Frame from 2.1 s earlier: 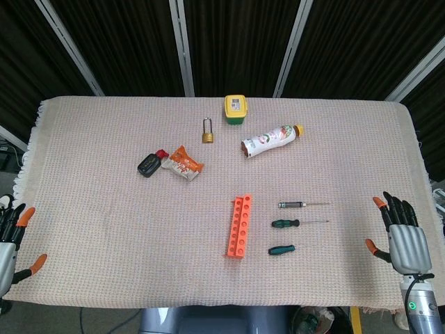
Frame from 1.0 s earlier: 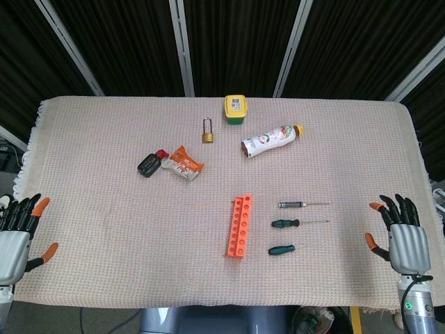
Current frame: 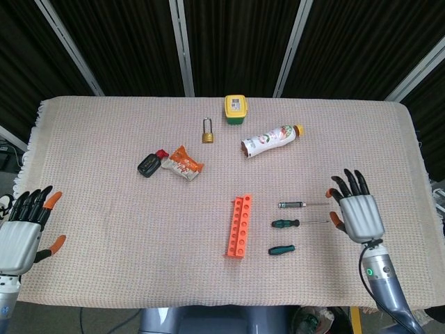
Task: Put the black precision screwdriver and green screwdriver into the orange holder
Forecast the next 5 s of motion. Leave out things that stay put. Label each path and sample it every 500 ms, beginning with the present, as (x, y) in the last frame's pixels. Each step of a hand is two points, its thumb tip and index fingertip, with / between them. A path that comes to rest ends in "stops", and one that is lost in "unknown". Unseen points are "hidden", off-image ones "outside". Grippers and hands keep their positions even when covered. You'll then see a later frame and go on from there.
black precision screwdriver: (298, 205) (298, 205) (298, 205) (298, 205) (298, 204) (297, 204) (288, 202) (271, 200) (257, 210) (243, 225) (239, 229)
right robot hand: (331, 212)/(327, 196) (306, 207)/(299, 192) (295, 207)/(288, 194) (288, 207)/(283, 197) (287, 207)/(284, 199) (286, 207)/(283, 199) (281, 205)/(279, 196) (269, 202)/(269, 191) (259, 210)/(260, 197) (245, 228)/(244, 214) (241, 232)/(240, 219)

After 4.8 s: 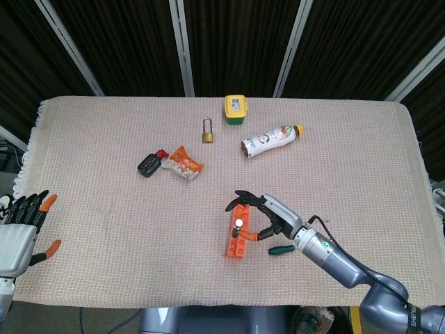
black precision screwdriver: (236, 229) (243, 229) (245, 228) (246, 228) (244, 234) (242, 237) stops
right robot hand: (238, 232)/(238, 219) (245, 232)/(243, 220) (247, 231)/(246, 218) (248, 231)/(247, 218) (246, 237)/(243, 225) (243, 240)/(241, 230) (243, 244)/(241, 234) (241, 244)/(240, 234) (241, 246)/(240, 236) (241, 246)/(239, 236) (245, 251)/(238, 215)

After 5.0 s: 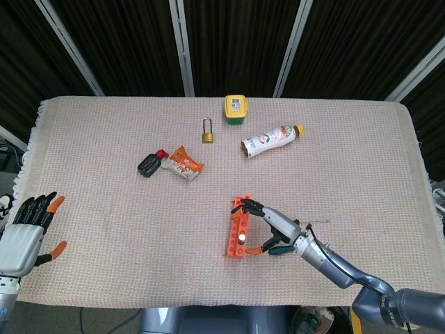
green and black screwdriver: (291, 223) (291, 223) (291, 223) (291, 223) (291, 223) (291, 223) (291, 223) (290, 222) (287, 220) (278, 215) (268, 206)
right robot hand: (245, 251)/(238, 215) (259, 223)/(249, 196) (280, 208)/(274, 193) (287, 213)/(279, 201) (283, 223)/(275, 210) (285, 225)/(279, 213) (286, 225)/(280, 216) (285, 225)/(281, 217) (283, 225)/(280, 216) (276, 220)/(274, 209) (266, 212)/(268, 197)

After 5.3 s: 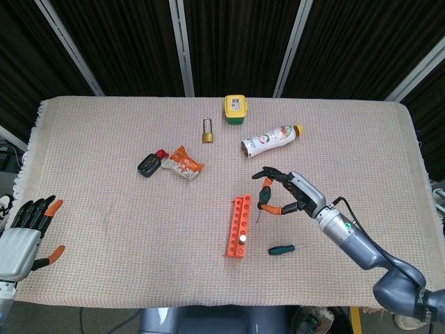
green and black screwdriver: (263, 200) (256, 197) (251, 197) (248, 197) (245, 198) (243, 198) (241, 203) (239, 210) stops
right robot hand: (261, 206)/(265, 188) (254, 203)/(257, 184) (250, 202)/(252, 186) (246, 203)/(249, 187) (243, 204)/(245, 188) (240, 204)/(243, 188) (238, 209)/(241, 194) (236, 215)/(237, 201) (234, 217)/(234, 204) (236, 215)/(236, 201) (237, 214)/(237, 200)

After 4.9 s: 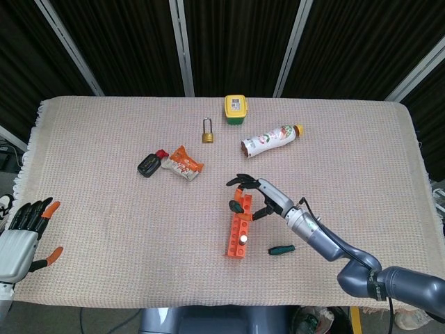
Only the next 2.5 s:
right robot hand: (236, 214)/(236, 200) (237, 214)/(238, 199) (236, 223)/(235, 210) (234, 222)/(223, 198) (237, 213)/(225, 187) (262, 200)/(251, 179)

